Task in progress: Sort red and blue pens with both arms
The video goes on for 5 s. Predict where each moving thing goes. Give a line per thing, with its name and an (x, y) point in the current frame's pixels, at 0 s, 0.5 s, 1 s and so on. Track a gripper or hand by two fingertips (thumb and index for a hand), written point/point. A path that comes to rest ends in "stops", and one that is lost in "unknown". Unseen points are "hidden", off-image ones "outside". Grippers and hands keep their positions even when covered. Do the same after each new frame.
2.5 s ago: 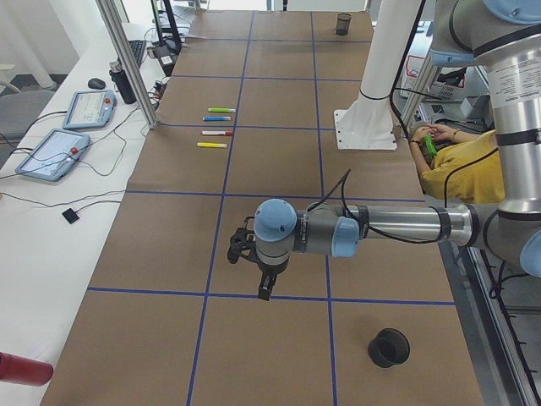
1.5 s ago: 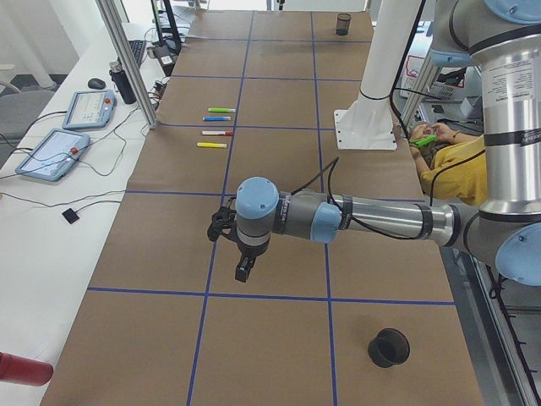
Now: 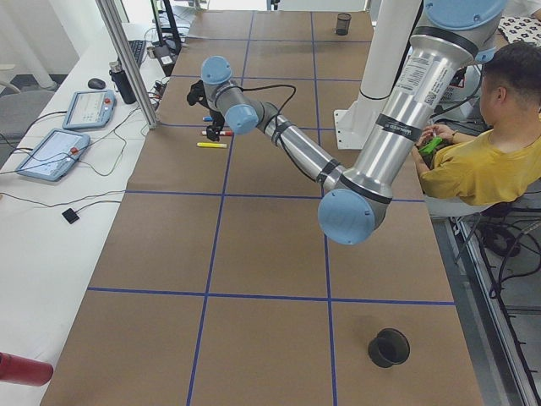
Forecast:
white pen with red cap: (217, 133) (217, 133) (217, 133) (217, 133) (217, 133) (217, 133) (217, 133) (217, 131) (216, 126) (218, 119) (222, 112)
left gripper: (212, 140)/(214, 137) (214, 131)/(216, 128) (217, 123)/(217, 120) (219, 128)/(219, 124) (221, 132)/(222, 129) (224, 134)/(224, 131) (227, 135)/(227, 132) (228, 134)/(228, 131) (227, 130)/(227, 127) (229, 125)/(229, 122) (234, 120)/(234, 117)
hand on the right: (436, 127)/(430, 130) (434, 127)/(429, 131) (433, 128)/(429, 132) (434, 128)/(429, 132) (434, 128)/(429, 133) (449, 114)/(447, 115) (471, 90)/(476, 87) (492, 81)/(496, 75) (499, 80)/(502, 73) (485, 90)/(486, 85) (458, 109)/(455, 108)

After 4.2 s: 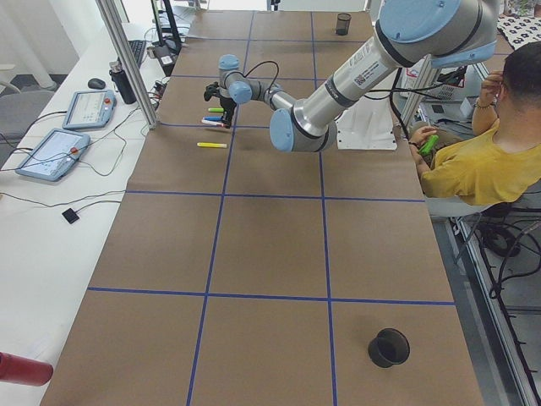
white pen with red cap: (216, 124) (220, 116) (224, 108) (216, 113) (198, 128) (207, 183) (220, 242) (275, 292) (328, 336) (356, 324) (385, 312)
left gripper: (227, 128)/(227, 125) (231, 123)/(232, 120) (236, 118)/(237, 115) (229, 124)/(231, 121) (213, 139)/(215, 136) (225, 195)/(227, 191) (240, 255)/(242, 250) (298, 296)/(298, 292) (354, 333)/(352, 328) (378, 314)/(376, 311) (402, 296)/(399, 293)
hand on the right: (499, 80)/(502, 73) (472, 99)/(472, 95) (446, 118)/(441, 118) (434, 127)/(427, 129) stops

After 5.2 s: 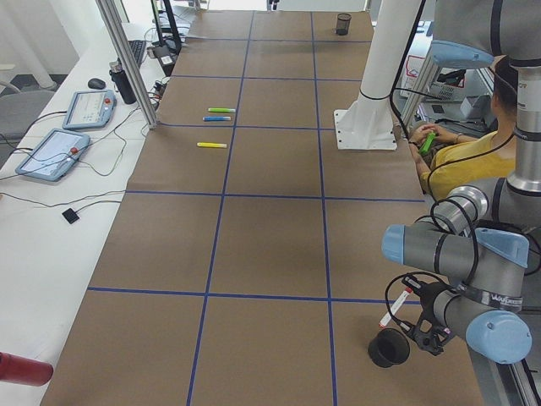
white pen with red cap: (396, 307) (395, 320) (395, 332) (394, 335) (394, 339) (393, 342) stops
left gripper: (411, 289)/(408, 286) (407, 304)/(404, 301) (404, 318)/(401, 316) (403, 322)/(400, 319) (403, 326)/(399, 323) (402, 329)/(398, 327) (395, 330)/(390, 327) (388, 331)/(383, 327) (368, 320)/(363, 315) (341, 302)/(337, 296) (310, 291)/(308, 285)
right gripper: (274, 9)/(274, 7) (273, 9)/(273, 7) (273, 9)/(273, 7) (273, 9)/(273, 7) (273, 9)/(273, 7) (273, 9)/(273, 7) (273, 9)/(273, 7) (272, 9)/(272, 7) (270, 10)/(270, 8) (267, 12)/(267, 9) (264, 14)/(264, 12)

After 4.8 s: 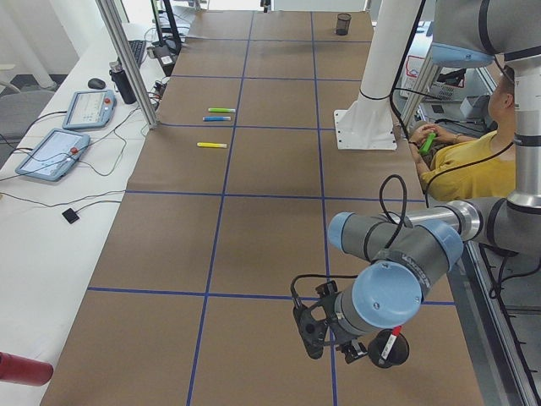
left gripper: (325, 292)/(322, 286) (291, 289)/(289, 284) (258, 286)/(259, 282) (252, 277)/(253, 272) (252, 283)/(253, 278) (252, 290)/(253, 284) (253, 296)/(253, 291) (249, 305)/(250, 300) stops
right gripper: (265, 13)/(265, 10) (262, 16)/(262, 14) (258, 22)/(258, 20) (242, 51)/(242, 49) (235, 72)/(236, 70) (229, 93)/(229, 90) (222, 114)/(223, 111) (225, 118)/(226, 115) stops

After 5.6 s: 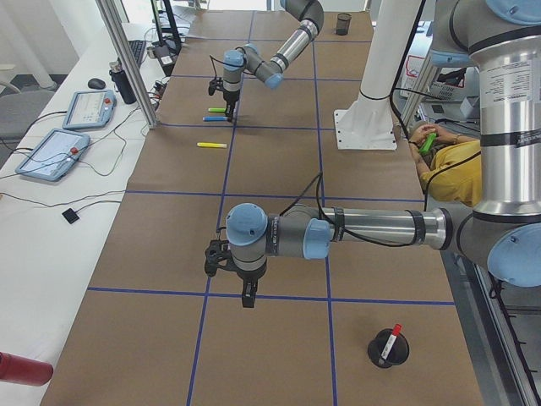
blue pen: (216, 118) (213, 111) (209, 104) (209, 89) (219, 54) (230, 23) hidden hidden hidden hidden hidden
right gripper: (229, 121)/(229, 118) (226, 114)/(226, 112) (222, 108)/(222, 105) (222, 94)/(222, 91) (232, 58)/(232, 55) (242, 24)/(242, 22) outside outside outside outside outside
hand on the right: (434, 126)/(428, 128) (434, 126)/(428, 128) (434, 126)/(428, 128) (434, 126)/(428, 128) (434, 126)/(428, 128) (434, 126)/(428, 128) (434, 126)/(428, 128) (434, 126)/(428, 128) (437, 121)/(432, 121) (446, 109)/(445, 103) outside

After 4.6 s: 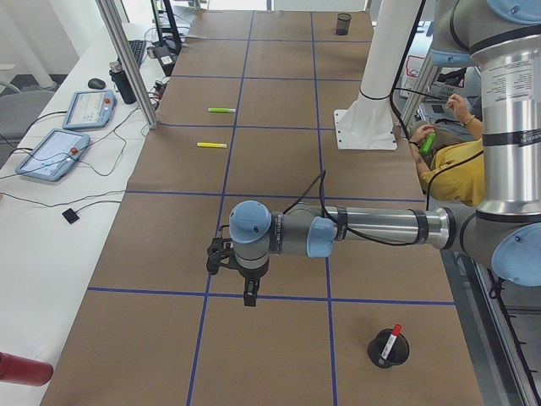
blue pen: hidden hidden (341, 4) (344, 8) (346, 11) (347, 13) (347, 14) (347, 14) (345, 19) (342, 24) (342, 25)
right gripper: outside outside (347, 2)/(346, 0) (351, 3)/(350, 2) (352, 6)/(351, 5) (353, 9)/(352, 7) stops
hand on the right: (448, 105)/(449, 98) outside outside outside outside outside (443, 107)/(441, 101) (435, 123)/(429, 123) stops

